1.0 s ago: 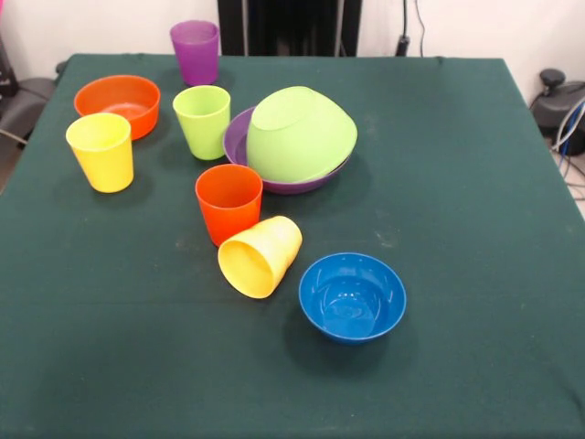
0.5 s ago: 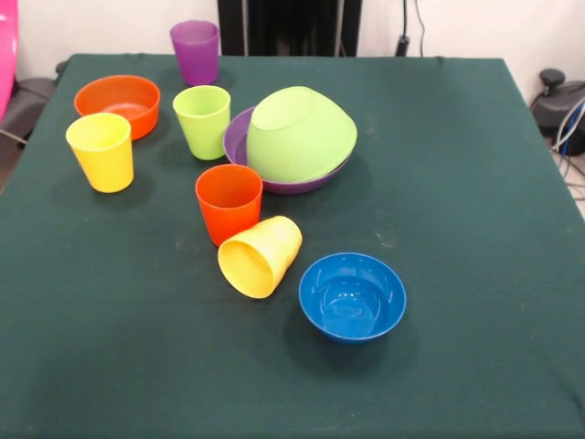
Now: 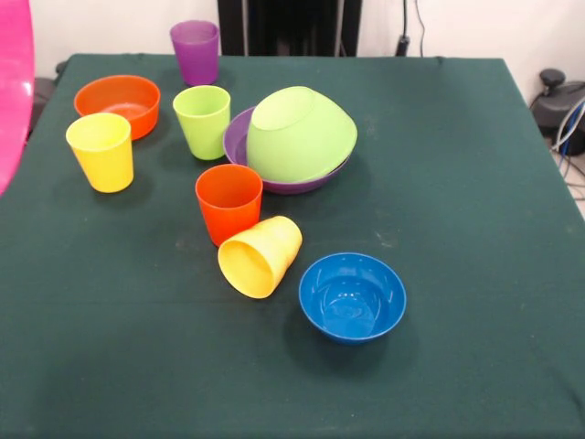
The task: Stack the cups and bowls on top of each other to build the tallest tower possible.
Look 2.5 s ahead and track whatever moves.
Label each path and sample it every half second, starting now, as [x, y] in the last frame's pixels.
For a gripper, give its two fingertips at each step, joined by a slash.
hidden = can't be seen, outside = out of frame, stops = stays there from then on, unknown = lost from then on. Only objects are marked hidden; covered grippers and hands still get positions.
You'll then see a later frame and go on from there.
large pink bowl: [11, 84] [15, 109] [18, 133] [34, 161] [95, 171] [106, 166]
gripper: outside outside outside [48, 30]/[48, 30] [134, 59]/[134, 59] [133, 45]/[133, 45]

